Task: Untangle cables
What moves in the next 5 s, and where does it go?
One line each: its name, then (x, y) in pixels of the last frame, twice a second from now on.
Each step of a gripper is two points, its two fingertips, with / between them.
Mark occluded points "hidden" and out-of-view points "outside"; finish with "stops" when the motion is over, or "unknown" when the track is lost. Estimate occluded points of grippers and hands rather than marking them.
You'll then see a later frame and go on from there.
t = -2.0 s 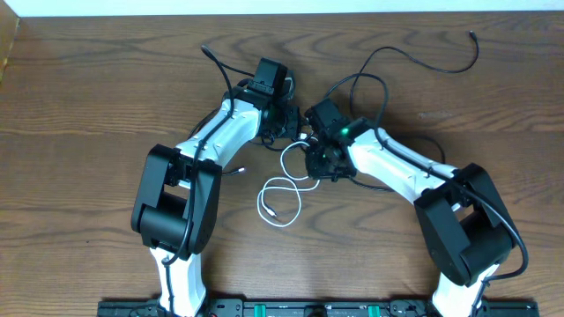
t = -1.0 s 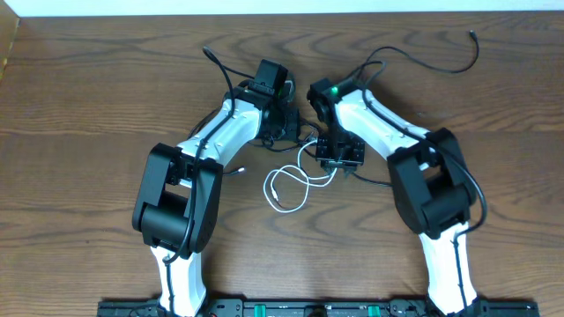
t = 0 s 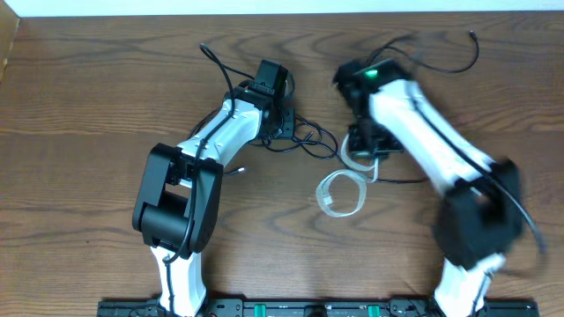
white cable: (349, 180) (393, 169) (395, 177) (391, 176) (389, 147) (443, 126) (512, 159) (529, 152) (513, 119) (509, 113) (509, 113)
robot's left gripper: (275, 130)/(290, 130) (275, 130)/(290, 130) (274, 130)/(290, 130) (274, 130)/(290, 130) (274, 130)/(290, 130) (274, 130)/(290, 131) (274, 130)/(290, 131) (274, 130)/(290, 131) (274, 130)/(290, 131) (265, 129)/(283, 129) (295, 139)/(303, 136)
robot's right gripper: (377, 160)/(377, 160) (408, 134)/(423, 137) (375, 159)/(418, 161) (375, 165)/(400, 163) (391, 163)/(391, 163) outside (538, 122)/outside (516, 122)/(544, 145) (514, 70)/(553, 89) (381, 108)/(387, 109) (359, 112)/(372, 114)

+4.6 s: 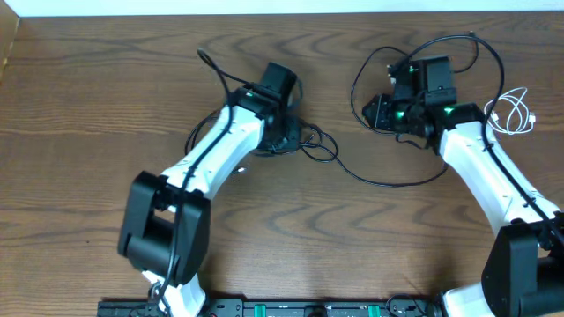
black USB cable: (263, 133) (264, 129) (264, 128) (263, 131) (265, 131) (267, 132) (267, 132) (269, 133) stops
robot's left gripper: (280, 143)/(296, 143) (290, 133)/(307, 125) (299, 140)/(307, 131) (294, 146)/(296, 145) (301, 144)/(302, 143) (299, 139)/(309, 134) (302, 155)/(310, 149) (304, 157)/(308, 154) (310, 157)/(311, 157) (311, 165)/(313, 164) (307, 162)/(308, 161)
robot's right gripper: (363, 111)/(373, 112) (359, 112)/(372, 114) (360, 113)/(371, 115) (337, 122)/(357, 123) (323, 148)/(333, 148) (331, 150)/(331, 150) (330, 156)/(330, 156) stops

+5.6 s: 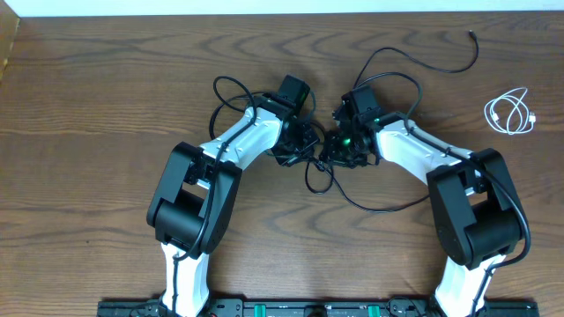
black USB cable: (271, 134) (271, 134) (270, 133) (269, 133) (268, 133) (268, 133) (268, 133) (263, 132) (260, 131) stops
robot's left gripper: (311, 156)/(312, 156) (313, 155)/(314, 154) (287, 167)/(300, 162) (244, 162)/(257, 157) (238, 134)/(252, 129) (278, 141)/(295, 138) (314, 165)/(338, 170) (319, 164)/(321, 164) (312, 143)/(313, 143) (305, 153)/(317, 157) (311, 154)/(322, 162)
robot's right gripper: (319, 159)/(324, 160) (316, 159)/(320, 160) (318, 161)/(318, 161) (316, 154)/(328, 156) (319, 146)/(332, 148) (334, 146)/(344, 149) (349, 145)/(360, 149) (348, 146)/(359, 150) (325, 151)/(339, 155) (343, 146)/(356, 150) (336, 150)/(354, 155)

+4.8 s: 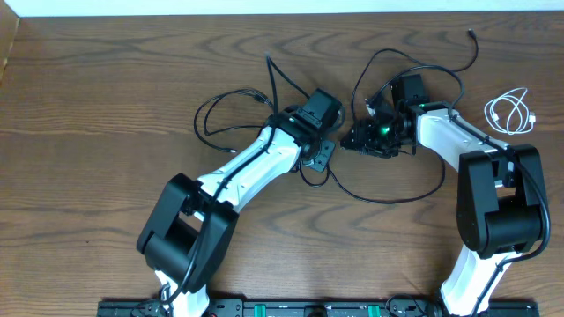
long black cable: (370, 129) (368, 128) (365, 126) (361, 124) (359, 124) (364, 118) (368, 106) (372, 96) (373, 101) (374, 105) (375, 107)
black USB cable: (260, 131) (255, 129) (249, 126) (239, 126) (231, 128) (243, 137) (266, 131) (287, 128) (295, 141) (304, 154) (309, 160)
robot's left gripper: (309, 151)/(321, 158) (313, 151)/(324, 159) (305, 147)/(310, 150) (299, 144)/(300, 145) (292, 142)/(293, 142) (295, 144)/(296, 144) (286, 115)/(288, 116) (273, 92)/(275, 92) (274, 108)/(275, 108) (294, 125)/(295, 125) (299, 139)/(300, 140)
robot's right gripper: (343, 144)/(358, 149) (328, 156)/(346, 160) (326, 156)/(346, 160) (315, 154)/(318, 154) (294, 155)/(294, 155) (330, 160)/(330, 160) (365, 157)/(365, 157) (391, 160)/(391, 160) (367, 119)/(386, 119) (331, 104)/(354, 99) (321, 138)/(330, 120)

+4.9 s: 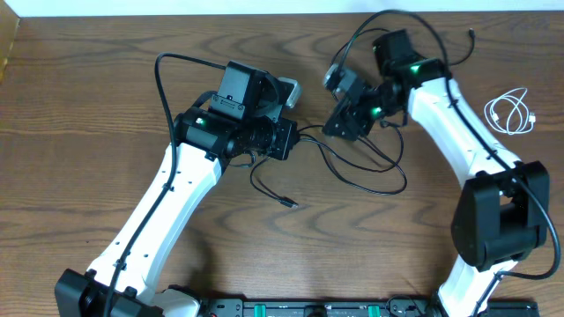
long black cable: (375, 107) (375, 107) (375, 106) (382, 95) stops
black USB cable: (308, 159) (309, 161) (306, 162) (306, 158) (303, 155) (300, 152) (294, 151) (293, 151) (295, 151) (297, 152) (299, 156)
robot's left gripper: (298, 138)/(300, 139) (300, 144)/(301, 144) (295, 141)/(296, 142) (288, 138)/(290, 138) (286, 128)/(287, 128) (287, 122)/(289, 122) (275, 116)/(276, 115) (272, 112)/(273, 111) (276, 114)/(277, 113) (278, 125)/(279, 124) (279, 133)/(280, 132)
robot's right gripper: (323, 134)/(333, 116) (319, 132)/(320, 130) (323, 117)/(323, 117) (356, 92)/(356, 92) (346, 107)/(369, 95) (331, 123)/(352, 114) (320, 129)/(331, 125) (306, 135)/(308, 134) (308, 132)/(308, 132) (331, 129)/(332, 129) (327, 127)/(339, 132)

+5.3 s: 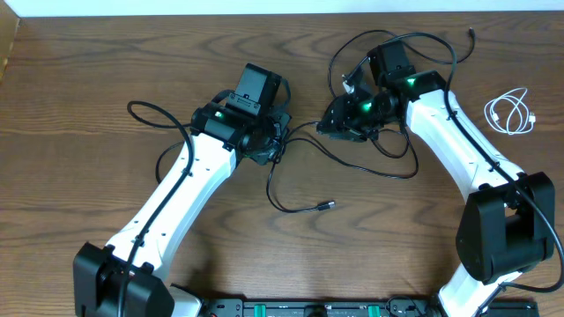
black USB cable: (300, 158) (300, 154) (300, 151) (300, 147) (306, 147) (312, 148) stops
robot's left gripper: (282, 134)/(283, 133) (290, 131)/(291, 130) (297, 115)/(299, 114) (299, 115)/(300, 115) (302, 117)/(303, 117) (320, 127)/(321, 127) (325, 128)/(327, 128) (317, 127)/(318, 127) (320, 130)/(321, 130) (321, 131)/(323, 132) (331, 127)/(332, 127)
robot's right gripper: (318, 128)/(327, 133) (319, 127)/(330, 134) (335, 118)/(345, 125) (339, 116)/(346, 123) (336, 115)/(342, 123) (340, 117)/(343, 122) (330, 125)/(330, 125) (325, 120)/(335, 131) (330, 116)/(339, 128) (334, 117)/(334, 117) (323, 125)/(323, 125)

